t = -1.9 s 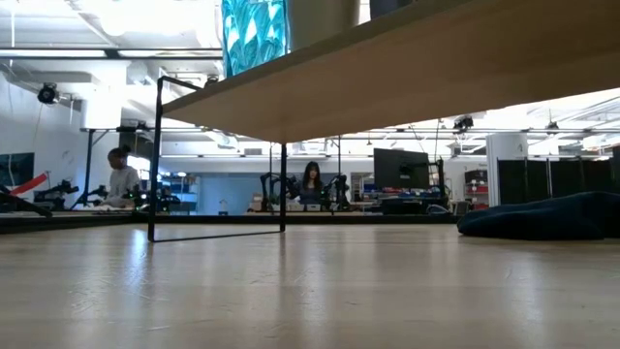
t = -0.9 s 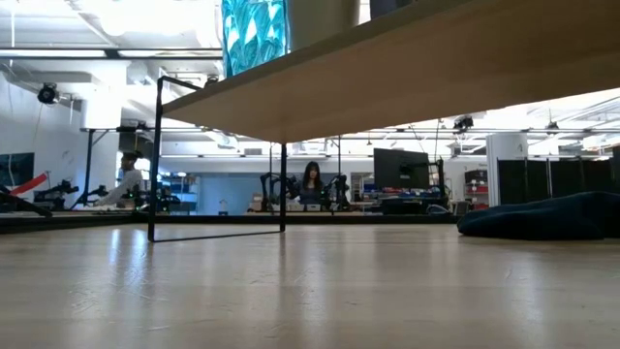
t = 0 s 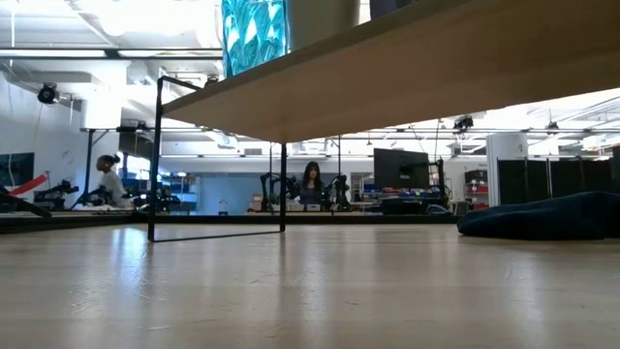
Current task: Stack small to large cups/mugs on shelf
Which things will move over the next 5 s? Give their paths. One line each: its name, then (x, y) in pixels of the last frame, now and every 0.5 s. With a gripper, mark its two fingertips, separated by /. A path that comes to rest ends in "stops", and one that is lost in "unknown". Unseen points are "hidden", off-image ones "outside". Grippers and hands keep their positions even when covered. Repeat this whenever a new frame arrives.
beige cup: (323, 19) (323, 19) (323, 19) (323, 19) (323, 19) (323, 19) (323, 19) (326, 19) (328, 19) (316, 22) (307, 23)
dark gray mug: (390, 7) (390, 7) (390, 7) (390, 7) (390, 7) (389, 7) (388, 8) (390, 8) (392, 8) (384, 10) (378, 12)

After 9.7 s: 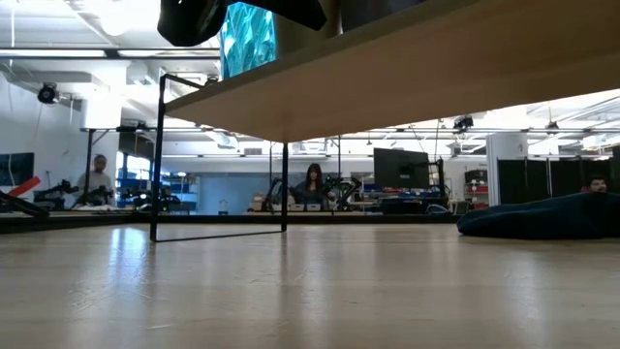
left gripper: (323, 24)/(302, 30) (325, 23)/(304, 29) (332, 12)/(314, 21) (340, 4)/(323, 15) (341, 6)/(323, 16) (341, 8)/(323, 17) outside outside outside outside (237, 21)/(233, 26)

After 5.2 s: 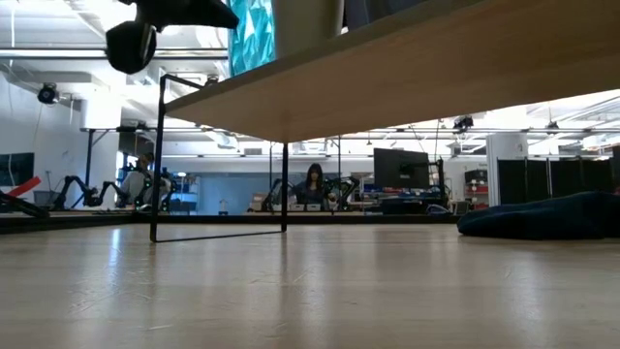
teal textured glass: (258, 33) (263, 33) (273, 33) (284, 33) stops
beige cup: (307, 23) (313, 23) (331, 22) (352, 21) stops
dark gray mug: (379, 11) (384, 11) (404, 10) (428, 9) stops
wooden shelf with black legs: (419, 75) (423, 75) (432, 74) (442, 74) stops
left gripper: (237, 21)/(233, 26) (262, 20)/(258, 25) outside outside outside outside outside outside outside outside (138, 82)/(135, 86)

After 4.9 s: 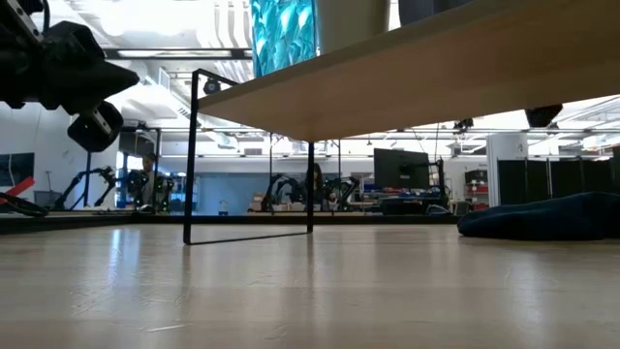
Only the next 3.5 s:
left gripper: (138, 77)/(135, 80) (140, 106)/(136, 110) (140, 115)/(137, 119) (140, 120)/(137, 123) stops
right gripper: (498, 68)/(501, 72) (491, 79)/(494, 83) (490, 83)/(493, 87) stops

